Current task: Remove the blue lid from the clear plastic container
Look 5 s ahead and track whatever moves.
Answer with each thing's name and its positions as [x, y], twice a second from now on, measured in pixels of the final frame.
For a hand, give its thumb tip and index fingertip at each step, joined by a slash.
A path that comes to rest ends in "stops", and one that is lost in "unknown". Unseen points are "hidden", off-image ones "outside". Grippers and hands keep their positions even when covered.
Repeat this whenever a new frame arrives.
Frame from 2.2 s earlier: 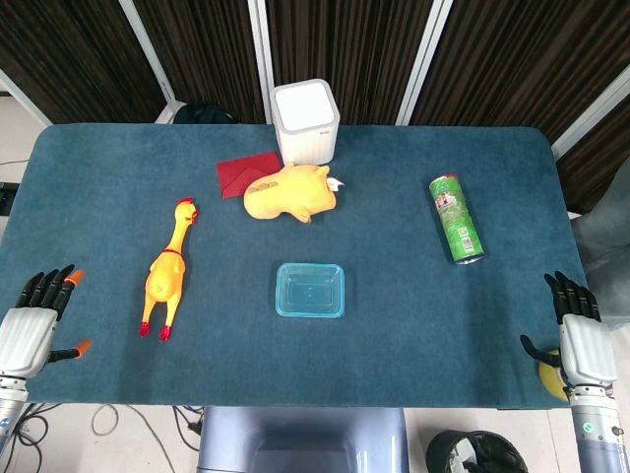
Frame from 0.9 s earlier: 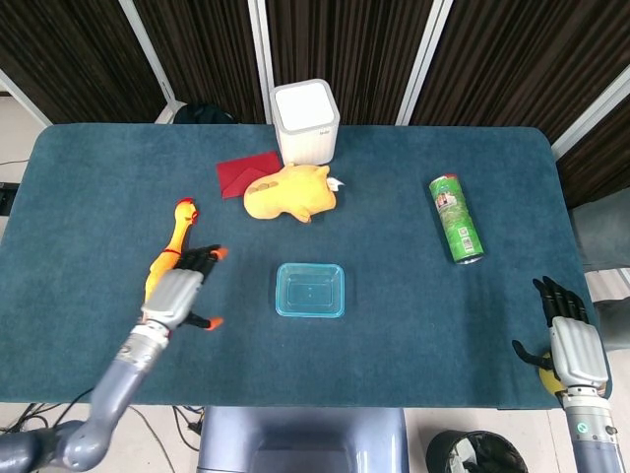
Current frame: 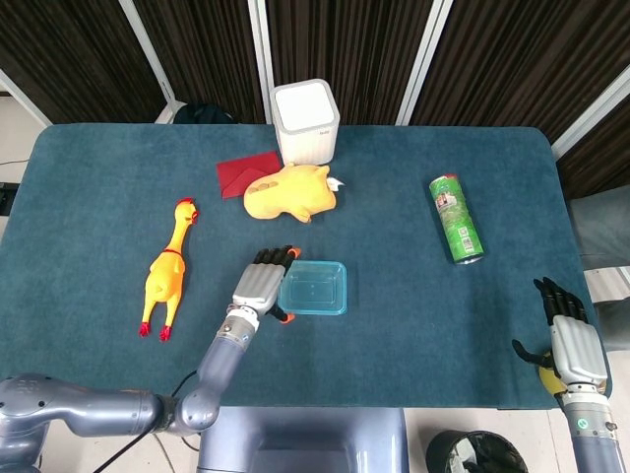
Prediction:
blue plastic lid: [312, 288] [318, 285] [325, 285] [329, 291] [335, 304] [340, 312] [344, 314] stops
clear plastic container: [312, 289] [318, 286] [325, 286] [329, 292] [335, 304] [340, 312] [344, 314] stops
left robot hand: [292, 316]/[299, 250] [311, 314]/[318, 250] [320, 314]/[332, 253] [316, 317]/[340, 260] [318, 327]/[346, 273] [325, 335]/[351, 281] [328, 338]/[355, 285] [330, 339]/[356, 287] stops
right robot hand: [513, 341]/[534, 281] [512, 342]/[534, 281] [510, 343]/[530, 281] [494, 341]/[510, 278] [454, 345]/[462, 282] [415, 354]/[421, 292] [389, 359]/[394, 298] [376, 358]/[382, 298] [366, 358]/[373, 297] [360, 356]/[369, 295] [360, 353]/[371, 291]

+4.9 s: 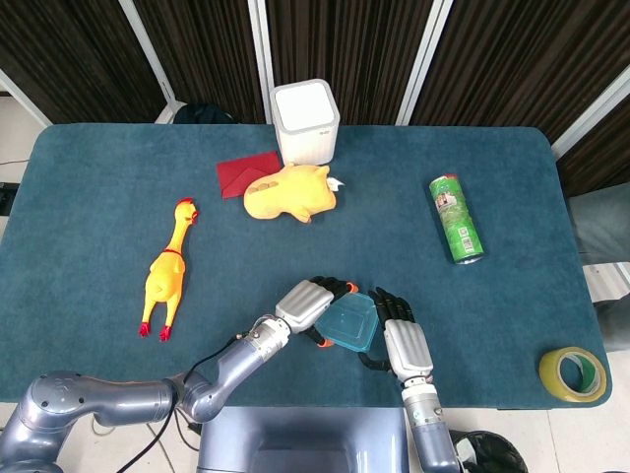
clear plastic container: [345, 317] [345, 316] [348, 312] [348, 315] [348, 314] [345, 313] [346, 313] [345, 315] [353, 330] [352, 325] [346, 316]
left robot hand: [331, 343]/[356, 289] [331, 342]/[356, 288] [333, 337]/[357, 283] [332, 340]/[357, 286] [333, 339]/[357, 285] [332, 338]/[355, 283] [333, 337]/[356, 283] [332, 340]/[355, 285] [340, 355]/[363, 300] [339, 349]/[363, 294] [330, 341]/[357, 281]
right robot hand: [359, 354]/[370, 292] [361, 351]/[374, 288] [364, 345]/[381, 282] [364, 344]/[380, 279] [367, 342]/[383, 278] [367, 337]/[384, 273] [367, 339]/[381, 275] [365, 339]/[379, 275] [367, 338]/[381, 268] [373, 342]/[384, 268] [373, 338]/[381, 274]

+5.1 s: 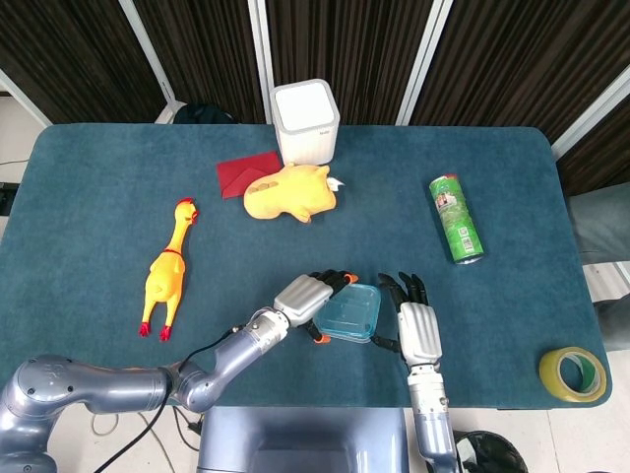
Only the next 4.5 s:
blue plastic lid: [346, 308] [345, 307] [345, 307] [354, 299] [377, 298] [416, 281] [459, 258] [484, 276] [466, 291] [460, 297]
left robot hand: [329, 339]/[356, 279] [328, 338]/[354, 278] [327, 338]/[354, 278] [317, 332]/[345, 272] [315, 317]/[341, 253] [294, 298]/[313, 229] [269, 280]/[279, 205] [213, 291]/[213, 215] [147, 326]/[137, 250] [84, 352]/[80, 281]
right robot hand: [373, 337]/[380, 275] [371, 334]/[372, 302] [371, 336]/[370, 313] [374, 327]/[377, 314] [377, 319]/[382, 310] [408, 298]/[414, 289] [445, 273]/[452, 264] [475, 288]/[474, 260] [480, 328]/[488, 271] [522, 350]/[531, 284]

